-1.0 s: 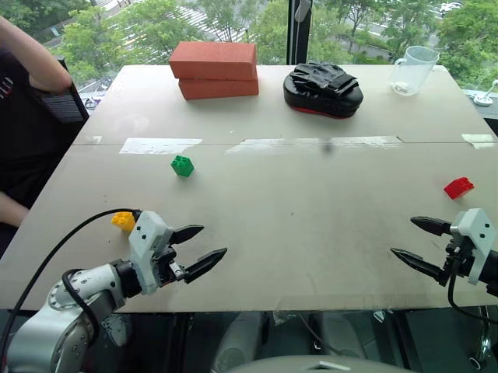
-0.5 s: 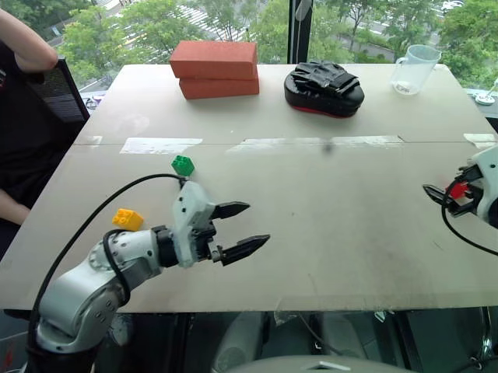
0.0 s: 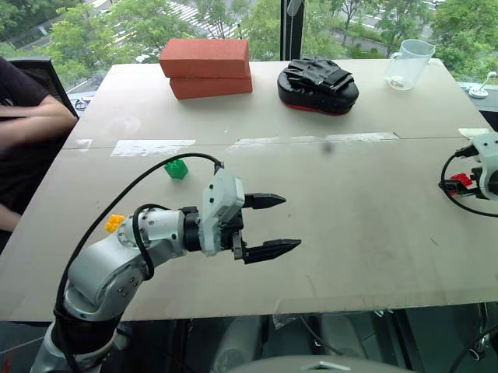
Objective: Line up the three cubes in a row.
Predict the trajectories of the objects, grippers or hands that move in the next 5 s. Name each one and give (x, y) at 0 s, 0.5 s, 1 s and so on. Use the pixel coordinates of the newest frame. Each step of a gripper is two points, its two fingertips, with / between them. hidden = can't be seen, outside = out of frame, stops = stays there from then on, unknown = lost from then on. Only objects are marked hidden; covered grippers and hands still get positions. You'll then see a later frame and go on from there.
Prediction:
red toy cube: (457, 183) (454, 182) (321, 173) (313, 181) (309, 185) (307, 187) stops
green toy cube: (176, 169) (176, 169) (174, 169) (171, 169) (171, 169) (172, 169) (172, 169) (173, 169) (174, 167) (175, 166) (241, 179)
left gripper: (286, 200)/(302, 241) (282, 203)/(297, 244) (250, 206)/(268, 242) (243, 206)/(261, 242) (240, 207)/(259, 241) (232, 203)/(253, 234) (222, 199)/(245, 226) (212, 195)/(237, 218) (166, 169)/(196, 174) (168, 161)/(191, 166) (248, 174)/(255, 188)
right gripper: (456, 172)/(439, 184) (451, 176)/(440, 185) (317, 164)/(310, 184) (312, 173)/(309, 190) (308, 177)/(305, 196) (305, 176)/(304, 199) (304, 173)/(305, 200) (302, 171)/(307, 202) (303, 141)/(293, 183) (318, 141)/(299, 184) (353, 170)/(334, 211)

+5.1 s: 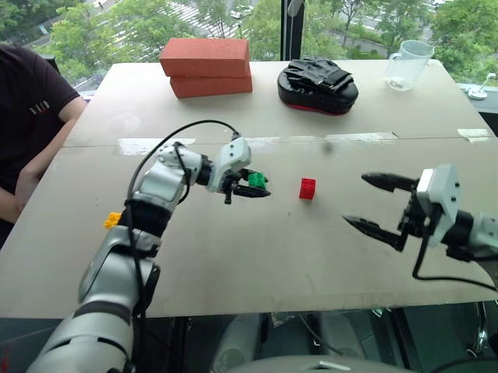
green toy cube: (258, 182) (262, 183) (264, 187) stops
yellow toy cube: (119, 223) (117, 224) (119, 223) (122, 221) (127, 219) (136, 215) (176, 196) (211, 182) (222, 190) stops
left gripper: (267, 178)/(271, 194) (271, 180)/(274, 196) (273, 183)/(275, 202) (223, 192)/(234, 211) (138, 211)/(166, 218) (107, 218)/(141, 218) (165, 195)/(184, 203) (214, 178)/(220, 192) (225, 185)/(228, 200) (225, 183)/(226, 201) (201, 202)/(210, 225)
right gripper: (361, 176)/(342, 217) (369, 192)/(350, 231) (376, 197)/(357, 237) (366, 195)/(350, 236) (343, 191)/(335, 235) (330, 188)/(327, 235) (334, 190)/(328, 237) (339, 194)/(331, 240) (349, 201)/(337, 247) (353, 201)/(340, 248) (373, 208)/(356, 247)

